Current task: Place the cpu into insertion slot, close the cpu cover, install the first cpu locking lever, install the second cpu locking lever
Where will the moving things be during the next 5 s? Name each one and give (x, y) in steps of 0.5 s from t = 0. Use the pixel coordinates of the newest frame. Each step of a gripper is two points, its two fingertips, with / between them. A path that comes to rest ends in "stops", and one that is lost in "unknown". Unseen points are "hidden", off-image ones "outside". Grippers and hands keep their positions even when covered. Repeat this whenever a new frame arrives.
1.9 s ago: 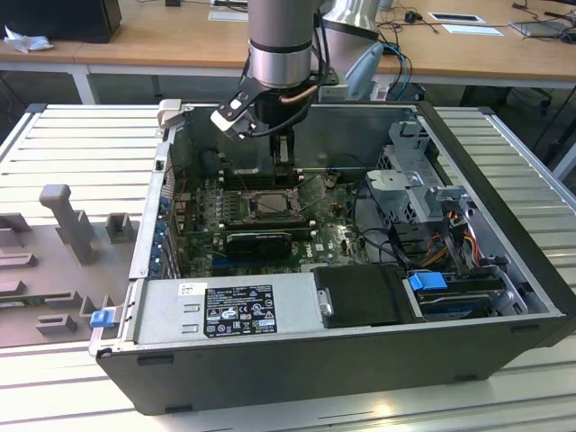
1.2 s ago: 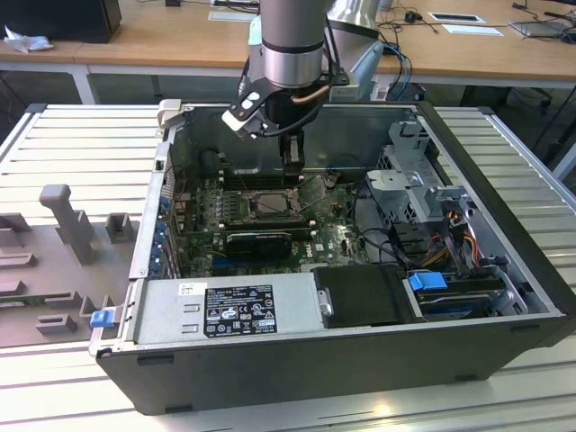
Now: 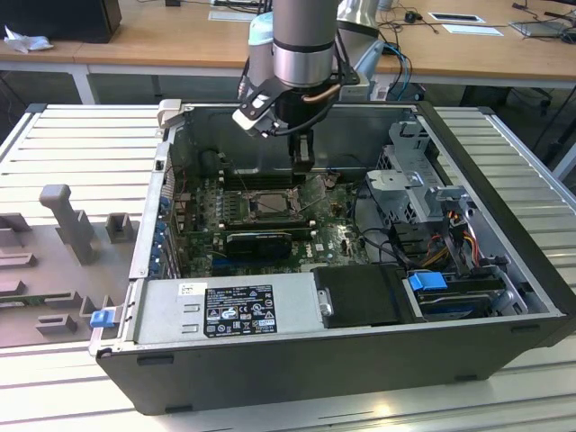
gripper: (299, 184)/(299, 184) (305, 184)/(305, 184) (311, 184)/(311, 184) (318, 183)/(318, 183) (323, 183)/(323, 183) (327, 183)/(327, 183) (334, 184)/(334, 184) (334, 187)/(334, 187) (331, 187)/(331, 187) stops

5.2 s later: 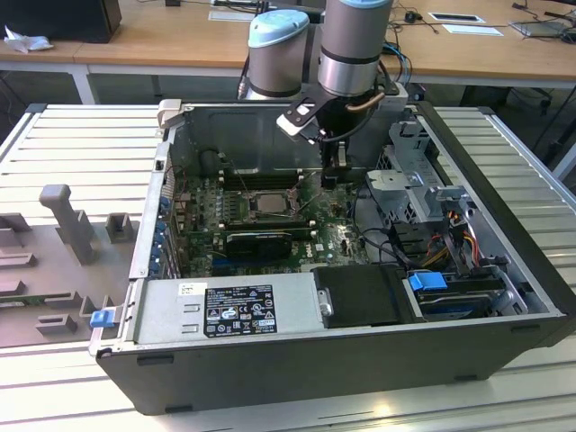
metal CPU cover frame: (306, 191) (304, 190) (302, 189) (297, 188) (286, 190) (276, 195) (273, 202) stops
gripper: (327, 187)/(327, 187) (324, 187)/(324, 187) (321, 187)/(321, 187) (314, 188)/(314, 187) (304, 188)/(304, 188) (295, 189)/(295, 188) (290, 192)/(290, 191) (282, 194)/(282, 193) (275, 194)/(275, 194) stops

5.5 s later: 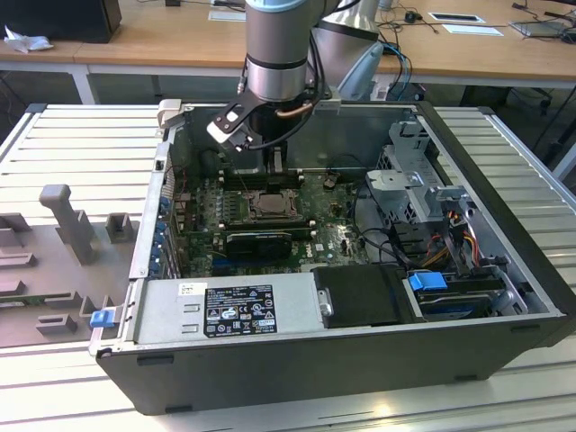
gripper: (273, 192)/(273, 192) (273, 191)/(273, 190) (273, 189)/(273, 189) (274, 186)/(274, 186) (274, 177)/(274, 176) stops

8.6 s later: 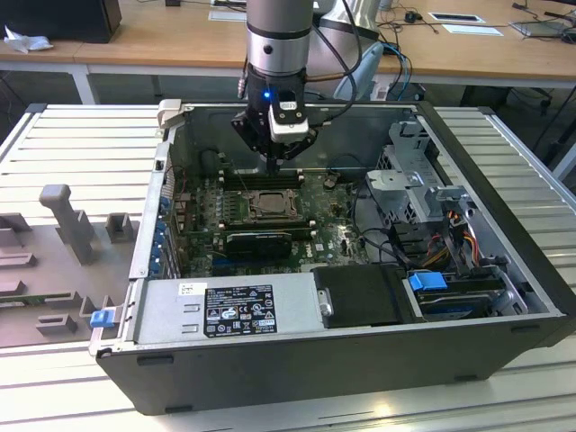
gripper: (273, 176)/(273, 175) (273, 176)/(273, 176) (273, 176)/(272, 176) (272, 176)/(272, 176) (272, 176)/(272, 176) (270, 176)/(270, 176) (262, 177)/(262, 177) (257, 178)/(257, 178) (256, 179)/(256, 179) (252, 179)/(252, 179) (250, 179)/(249, 179)

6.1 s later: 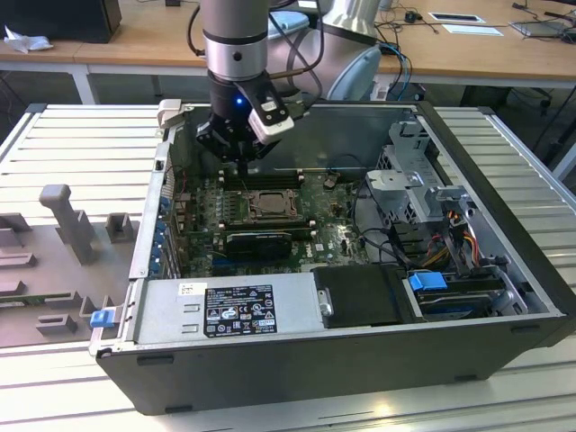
metal CPU locking lever: (240, 178) (240, 178) (240, 178) (240, 178) (240, 178) (240, 178) (242, 178) (248, 180) (255, 181) (262, 182) (267, 183)
gripper: (243, 179)/(243, 179) (237, 179)/(237, 179) (229, 180)/(229, 180) (225, 179)/(225, 179) (225, 177)/(225, 177) (225, 173)/(225, 173) (225, 173)/(225, 173) (229, 173)/(228, 173) (234, 172)/(234, 172) (245, 172)/(245, 172) (255, 172)/(255, 172)

